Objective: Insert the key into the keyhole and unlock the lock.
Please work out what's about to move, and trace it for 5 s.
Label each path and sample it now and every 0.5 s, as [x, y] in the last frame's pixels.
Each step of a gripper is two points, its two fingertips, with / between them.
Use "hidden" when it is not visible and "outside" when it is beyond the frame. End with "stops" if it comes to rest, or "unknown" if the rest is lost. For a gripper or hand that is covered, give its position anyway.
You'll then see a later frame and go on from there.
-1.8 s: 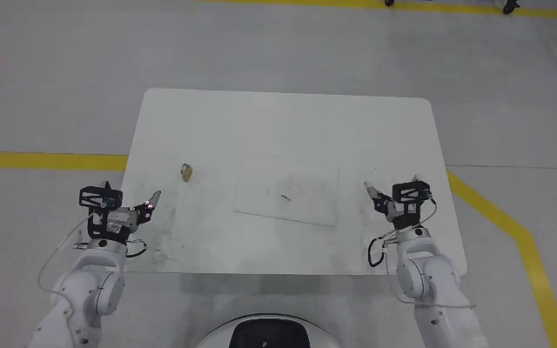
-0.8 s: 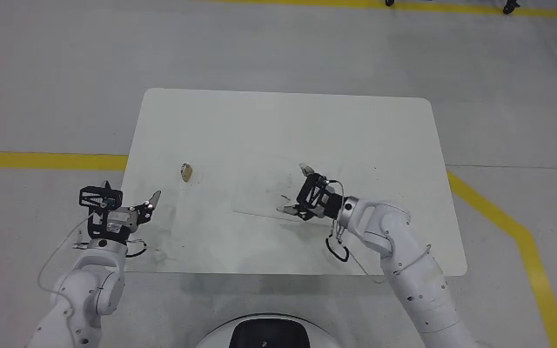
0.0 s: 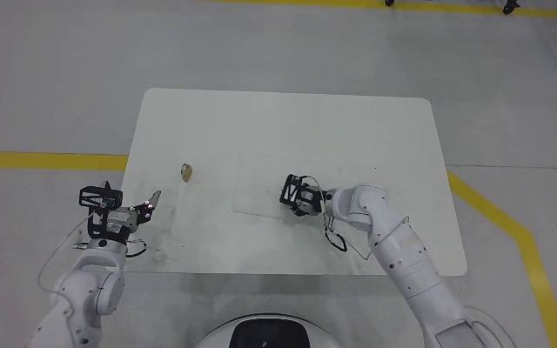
small metal key: hidden [290, 182] [296, 165] [293, 156] [287, 146] [277, 152] [261, 165] [253, 167] [248, 165] [245, 166] [242, 167]
robot's left gripper: [103, 184]/[162, 193] [103, 184]/[162, 193] [103, 184]/[162, 193] [106, 182]/[165, 192] [171, 180]/[199, 211] [211, 202]/[220, 233] [238, 203]/[228, 231] [241, 182]/[228, 188] [246, 171]/[238, 171] [245, 171]/[245, 171] [244, 170]/[243, 170]
robot's right gripper: [281, 203]/[285, 192] [289, 186]/[289, 186] [296, 160]/[296, 160] [300, 154]/[300, 153] [290, 140]/[290, 140] [290, 143]/[290, 143] [264, 162]/[264, 162] [254, 162]/[254, 162] [251, 160]/[251, 160] stops

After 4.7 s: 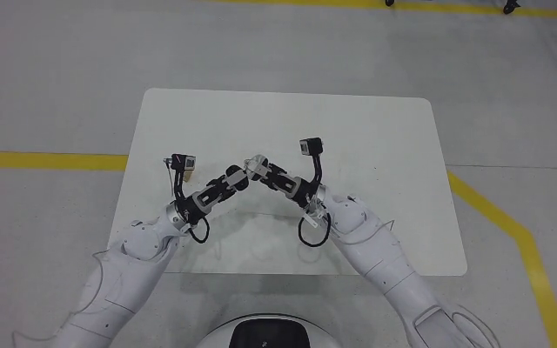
small metal key: [245, 167] [240, 166] [242, 176] [244, 186] [245, 192] [252, 184] [262, 171] stops
robot's left gripper: [245, 171]/[245, 171] [238, 171]/[238, 171] [239, 187]/[239, 187] [242, 192]/[242, 192] [240, 190]/[240, 190] [225, 186]/[223, 190] [144, 182]/[162, 188] [160, 172]/[194, 180] [183, 166]/[193, 168] [185, 169]/[185, 169] [185, 171]/[186, 171]
robot's right gripper: [248, 164]/[248, 164] [252, 168]/[252, 167] [248, 182]/[248, 179] [246, 186]/[246, 185] [246, 191]/[246, 191] [255, 183]/[255, 183] [266, 172]/[266, 172] stops

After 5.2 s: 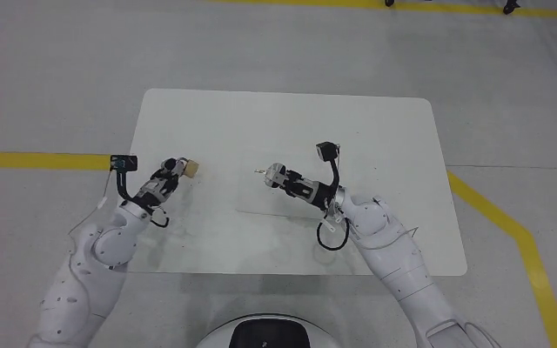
small metal key: [262, 171] [262, 171] [265, 166] [270, 148] [266, 135] [258, 143] [259, 151] [274, 147] [292, 141] [312, 136] [324, 138]
brass padlock: [189, 168] [191, 155] [220, 154] [231, 156] [243, 162] [249, 165] [245, 170] [242, 161] [252, 153] [284, 149] [307, 150]
robot's left gripper: [181, 162]/[182, 162] [184, 150]/[183, 150] [213, 150]/[213, 149] [218, 147]/[218, 147] [238, 158]/[238, 158] [244, 162]/[244, 162] [248, 161]/[247, 160] [246, 153]/[246, 152] [256, 147]/[256, 146] [289, 142]/[288, 142] [311, 146]/[311, 146]
robot's right gripper: [266, 172]/[266, 172] [266, 172]/[266, 172] [270, 167]/[270, 167] [275, 157]/[275, 157] [271, 137]/[271, 137] [262, 144]/[262, 144] [264, 153]/[264, 153] [288, 147]/[289, 147] [288, 147]/[288, 147] [316, 140]/[317, 140] [329, 140]/[329, 139]

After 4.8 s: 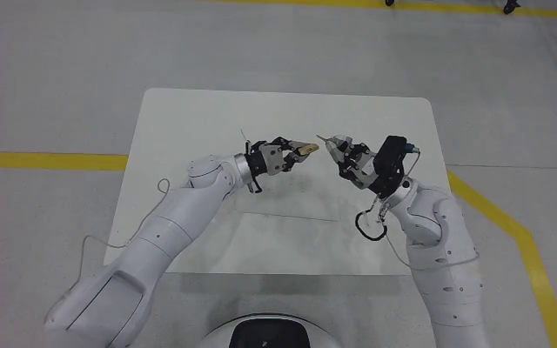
small metal key: [323, 138] [325, 136] [326, 149] [328, 160] [331, 172] stops
brass padlock: [306, 150] [309, 150] [310, 150] [313, 157] [318, 163] [320, 165] [321, 168] stops
robot's left gripper: [309, 146]/[309, 145] [311, 146]/[311, 146] [311, 146]/[311, 146] [312, 150]/[312, 150] [321, 162]/[321, 162] [319, 162]/[319, 161] [320, 165]/[320, 165] stops
robot's right gripper: [326, 142]/[326, 142] [329, 140]/[329, 139] [330, 146]/[330, 146] [325, 162]/[325, 161] [333, 175]/[333, 175] [332, 180]/[332, 180] [333, 180]/[333, 179] stops

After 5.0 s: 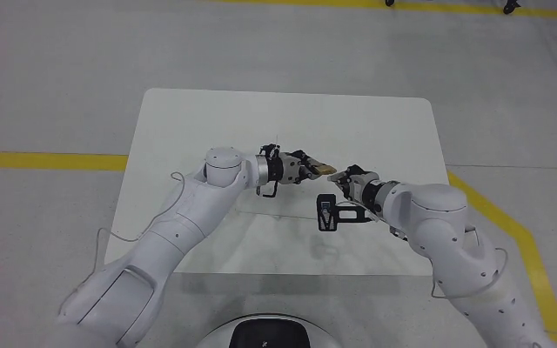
small metal key: [332, 175] [330, 174] [329, 173] [328, 171] [330, 163] [331, 159] [329, 159] [326, 159] [323, 156] [317, 145] [317, 149]
brass padlock: [324, 169] [324, 169] [323, 168] [322, 166] [324, 158] [325, 154] [322, 152] [319, 151] [315, 148] [309, 138] [308, 141]
robot's left gripper: [322, 165]/[322, 165] [323, 165]/[323, 165] [323, 165]/[323, 165] [322, 163]/[322, 162] [321, 162]/[321, 161] [322, 145]/[322, 145] [316, 137]/[316, 136] [317, 142]/[317, 141] [313, 140]/[313, 139] [306, 131]/[306, 131] [304, 131]/[304, 131]
robot's right gripper: [335, 177]/[335, 176] [333, 176]/[333, 175] [332, 174]/[332, 174] [331, 182]/[330, 162] [337, 200]/[340, 141] [327, 197]/[348, 137] [321, 185]/[321, 184] [320, 170]/[320, 169] [319, 170]/[319, 170] [314, 195]/[327, 143] [318, 162]/[324, 151]

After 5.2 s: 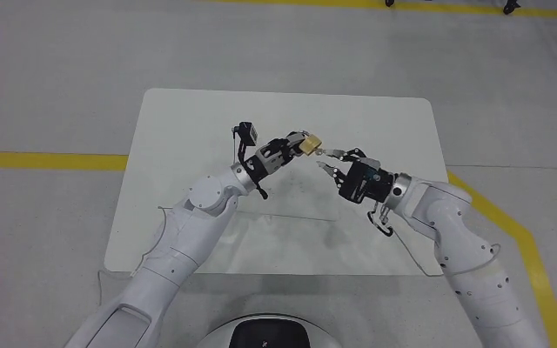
small metal key: [317, 151] [319, 155] [314, 156] [312, 154] [312, 154] [312, 154] [315, 151] [318, 147] [321, 143] [319, 139] [313, 138]
brass padlock: [308, 143] [311, 147] [307, 147] [304, 145] [304, 145] [304, 146] [306, 143] [307, 140] [308, 136] [305, 133] [301, 132]
robot's left gripper: [304, 135]/[304, 135] [306, 139]/[306, 139] [305, 138]/[305, 138] [302, 136]/[302, 135] [301, 136]/[301, 135] [302, 137]/[302, 136] [301, 134]/[301, 134] [298, 130]/[298, 130] [297, 130]/[297, 129] [296, 133]/[296, 133] [292, 134]/[292, 134]
robot's right gripper: [317, 162]/[324, 148] [314, 167]/[325, 144] [318, 155]/[319, 155] [314, 165]/[324, 144] [308, 166]/[317, 144] [311, 156]/[311, 155] [316, 152]/[316, 151] [316, 150]/[317, 149] [320, 146]/[321, 146] [325, 142]/[330, 133] [334, 161]/[363, 112]

